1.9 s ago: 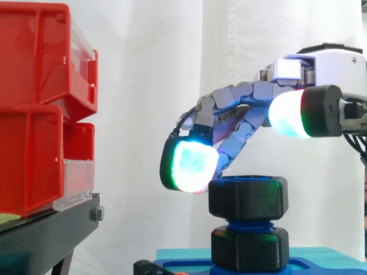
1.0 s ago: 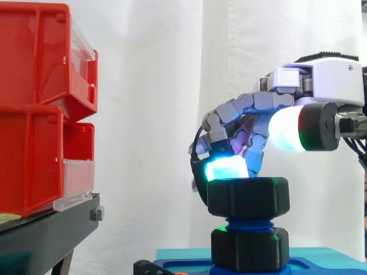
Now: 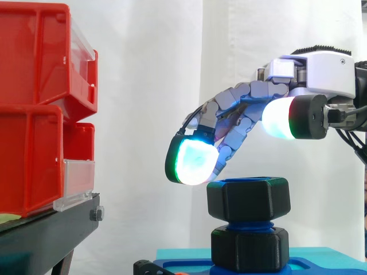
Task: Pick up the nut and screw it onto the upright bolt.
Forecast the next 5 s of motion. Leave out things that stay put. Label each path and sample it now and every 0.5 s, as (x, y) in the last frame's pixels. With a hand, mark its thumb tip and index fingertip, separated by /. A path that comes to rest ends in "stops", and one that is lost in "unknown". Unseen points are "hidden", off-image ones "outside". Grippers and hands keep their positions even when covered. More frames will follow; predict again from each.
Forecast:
robot hand with glowing fingertips: (263, 119)/(205, 176) (269, 118)/(196, 179) (270, 124)/(203, 184) (272, 129)/(210, 189) (268, 137)/(240, 192) (266, 128)/(211, 183) (267, 117)/(187, 178) (273, 126)/(185, 197) (283, 142)/(195, 213) (284, 145)/(217, 209) (279, 141)/(234, 202)

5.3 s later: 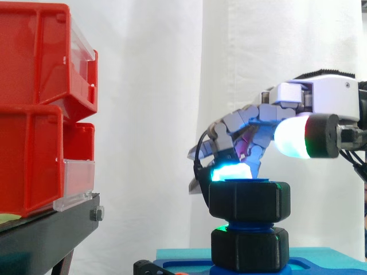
robot hand with glowing fingertips: (275, 137)/(244, 198) (267, 88)/(200, 162) (274, 98)/(199, 173) (282, 107)/(198, 184) (289, 117)/(199, 193) (292, 128)/(205, 197) (293, 136)/(224, 197) (291, 142)/(246, 196) (282, 116)/(214, 171) (276, 89)/(183, 154) (278, 106)/(187, 172)

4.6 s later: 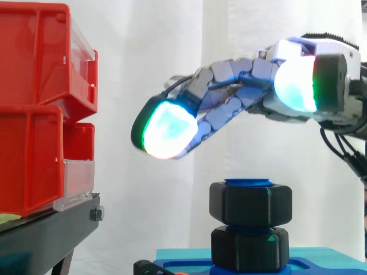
robot hand with glowing fingertips: (275, 84)/(178, 152) (279, 111)/(189, 178) (282, 138)/(200, 203) (284, 155)/(212, 218) (280, 152)/(227, 214) (269, 127)/(229, 190) (267, 114)/(211, 180) (272, 118)/(188, 188) (279, 131)/(189, 201) (282, 142)/(204, 210) (280, 147)/(216, 213)

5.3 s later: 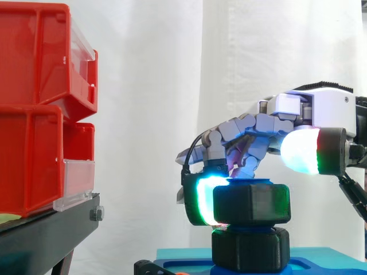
robot hand with glowing fingertips: (282, 151)/(229, 215) (277, 139)/(238, 196) (272, 122)/(212, 183) (274, 134)/(187, 201) (278, 140)/(187, 211) (284, 144)/(199, 215) (287, 147)/(212, 213) (285, 157)/(224, 214) (278, 137)/(232, 197) (267, 91)/(208, 158) (265, 87)/(187, 157)

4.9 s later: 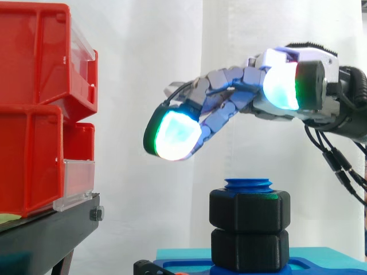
robot hand with glowing fingertips: (264, 85)/(186, 155) (273, 100)/(189, 176) (281, 114)/(192, 197) (284, 133)/(204, 207) (283, 147)/(214, 210) (281, 152)/(234, 208) (278, 145)/(243, 201) (275, 123)/(213, 181) (274, 114)/(186, 171) (279, 122)/(193, 182) (284, 129)/(201, 194)

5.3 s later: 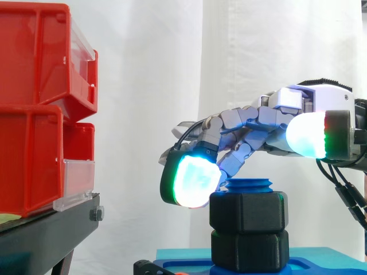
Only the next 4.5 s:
robot hand with glowing fingertips: (287, 133)/(206, 201) (286, 132)/(212, 199) (284, 130)/(216, 196) (282, 127)/(219, 193) (281, 125)/(202, 188) (283, 130)/(189, 191) (285, 139)/(197, 202) (285, 146)/(207, 209) (284, 152)/(219, 210) (284, 154)/(227, 211)

